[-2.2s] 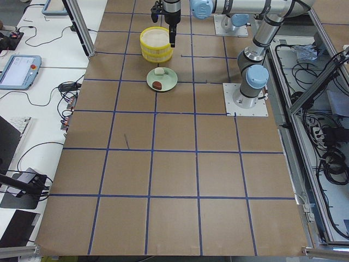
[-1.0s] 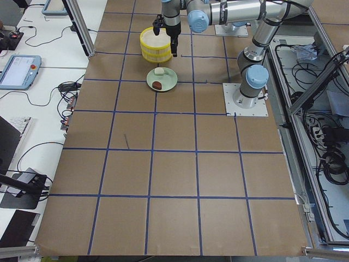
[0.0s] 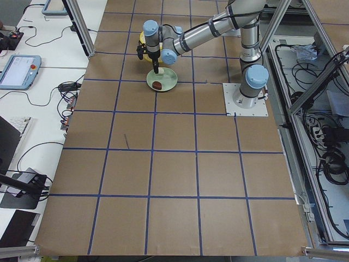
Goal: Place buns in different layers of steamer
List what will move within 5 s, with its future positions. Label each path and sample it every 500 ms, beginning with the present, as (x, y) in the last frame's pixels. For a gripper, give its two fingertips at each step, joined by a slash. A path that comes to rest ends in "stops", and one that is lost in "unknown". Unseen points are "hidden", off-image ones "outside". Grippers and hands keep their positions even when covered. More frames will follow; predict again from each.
white bun: (159, 71) (157, 66) (156, 61) (154, 57) (156, 53) (159, 48) (162, 46) stops
yellow steamer layer with white liner: (156, 40) (156, 40) (156, 40) (156, 40) (156, 40) (156, 40) (156, 40) (156, 40) (156, 40) (155, 37) (154, 33)
robot's left gripper: (157, 74)/(156, 63) (158, 74)/(157, 64) (158, 73)/(158, 71) (153, 58)/(153, 57) (152, 53)/(152, 52) (157, 48)/(157, 48) (162, 47)/(162, 46) stops
robot's right gripper: outside outside outside outside outside outside (152, 14)/(153, 7) (151, 29)/(153, 22) (154, 33)/(156, 27) (156, 32)/(157, 30) (156, 28)/(157, 28)

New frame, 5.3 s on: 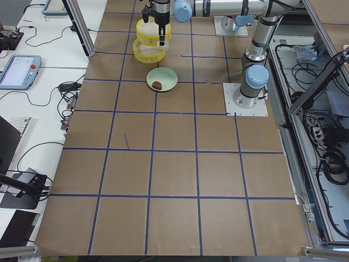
white bun: (162, 46) (157, 47) (155, 48) (154, 48) (153, 48) (153, 49) (151, 51) (150, 52) hidden hidden hidden
yellow steamer layer with white liner: (153, 31) (150, 21) (150, 15) (151, 10) (152, 4) (153, 4) (152, 4) (152, 4) (150, 9) (149, 17) (148, 25)
robot's left gripper: (162, 46)/(162, 46) (156, 48)/(156, 47) (152, 48)/(152, 47) (150, 47)/(150, 45) (152, 48)/(148, 38) (152, 49)/(148, 39) (152, 50)/(149, 39) (150, 52)/(148, 42) (145, 61)/(146, 51) (145, 73)/(147, 63) (146, 81)/(149, 72)
robot's right gripper: (157, 22)/(157, 21) (155, 13)/(155, 12) (154, 4)/(154, 3) outside outside outside outside outside outside (154, 6)/(154, 6) (153, 19)/(154, 19)

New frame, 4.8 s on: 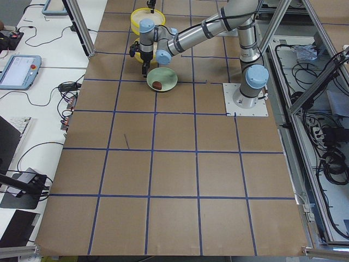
brown bun: (157, 85) (157, 85) (157, 85) (157, 85) (157, 85) (157, 85) (157, 85) (156, 84) (154, 76) (150, 56) (147, 36)
yellow steamer layer with white liner: (148, 22) (148, 30) (148, 35) (149, 37) (149, 39) stops
robot's left gripper: (146, 78)/(148, 69) (148, 85)/(151, 77) (151, 88)/(153, 79) (153, 89)/(155, 80) (155, 89)/(157, 81) (156, 89)/(158, 80) (157, 89)/(159, 81) (158, 87)/(158, 84) (152, 81)/(152, 80) (150, 56)/(150, 56) (147, 33)/(147, 32)
robot's right gripper: (153, 14)/(153, 14) (154, 23)/(154, 22) (154, 27)/(154, 26) (154, 30)/(155, 29) (155, 32)/(155, 31) (154, 32)/(155, 31) (154, 33)/(154, 32) (154, 33)/(155, 31) (151, 20)/(155, 13) outside outside

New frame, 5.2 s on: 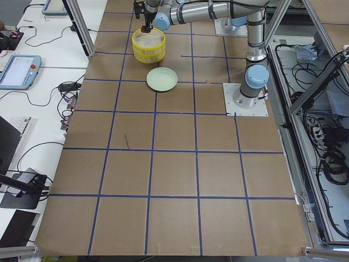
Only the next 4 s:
brown bun: (146, 29) (146, 33) (147, 36) (147, 41) stops
robot's left gripper: (147, 31)/(147, 30) (148, 34)/(146, 24) (149, 35)/(147, 23) (149, 35)/(148, 23) (147, 40)/(151, 30) (164, 45)/(166, 33) (169, 45)/(171, 33) (173, 48)/(175, 37) (174, 49)/(175, 38)

